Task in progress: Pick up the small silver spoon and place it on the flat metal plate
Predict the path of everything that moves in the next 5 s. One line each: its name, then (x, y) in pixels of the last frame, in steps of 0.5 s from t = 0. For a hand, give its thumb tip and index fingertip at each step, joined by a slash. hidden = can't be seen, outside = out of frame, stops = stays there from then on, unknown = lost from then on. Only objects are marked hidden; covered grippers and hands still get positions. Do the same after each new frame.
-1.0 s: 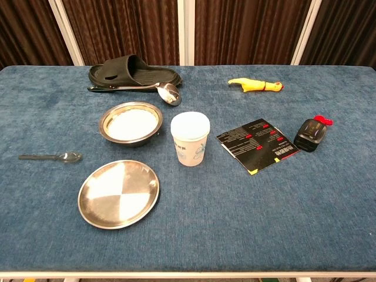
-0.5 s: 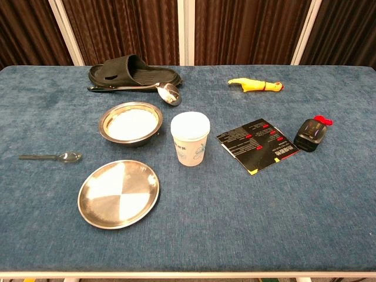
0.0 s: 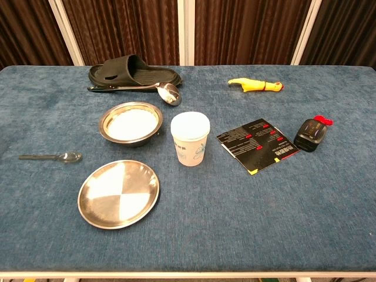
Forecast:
small translucent spoon: (54, 157) (54, 157) (54, 157) (54, 157) (54, 156) (56, 143) (79, 105) (107, 99) (108, 106) (118, 113) (118, 114)
five-fingered robot hand: outside (21, 145)/(30, 126) (31, 160)/(36, 148) (34, 159)/(40, 151) (36, 160)/(39, 152) (37, 144)/(41, 137) (58, 101)/(62, 94) (88, 90)/(92, 85) (90, 93)/(93, 89) (103, 105)/(106, 100) (102, 107)/(105, 103)

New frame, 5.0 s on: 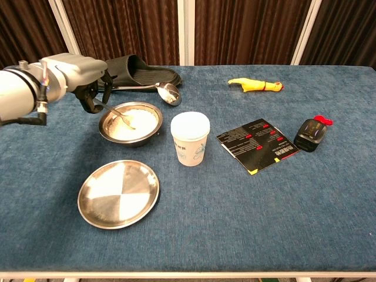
small translucent spoon: (118, 114) (118, 103) (142, 89) (170, 104) (167, 107) (179, 107) (178, 95) (177, 102) (180, 102) (129, 146) (110, 192)
five-fingered robot hand: (102, 107)/(105, 103) (98, 101)/(100, 96) (121, 89)/(124, 83) (149, 97)/(152, 91) (149, 93)/(153, 88) (163, 89)/(171, 85) (158, 76)/(166, 70) (161, 85)/(169, 79) (156, 88)/(161, 81) (106, 139)/(112, 132) (103, 173)/(111, 172)

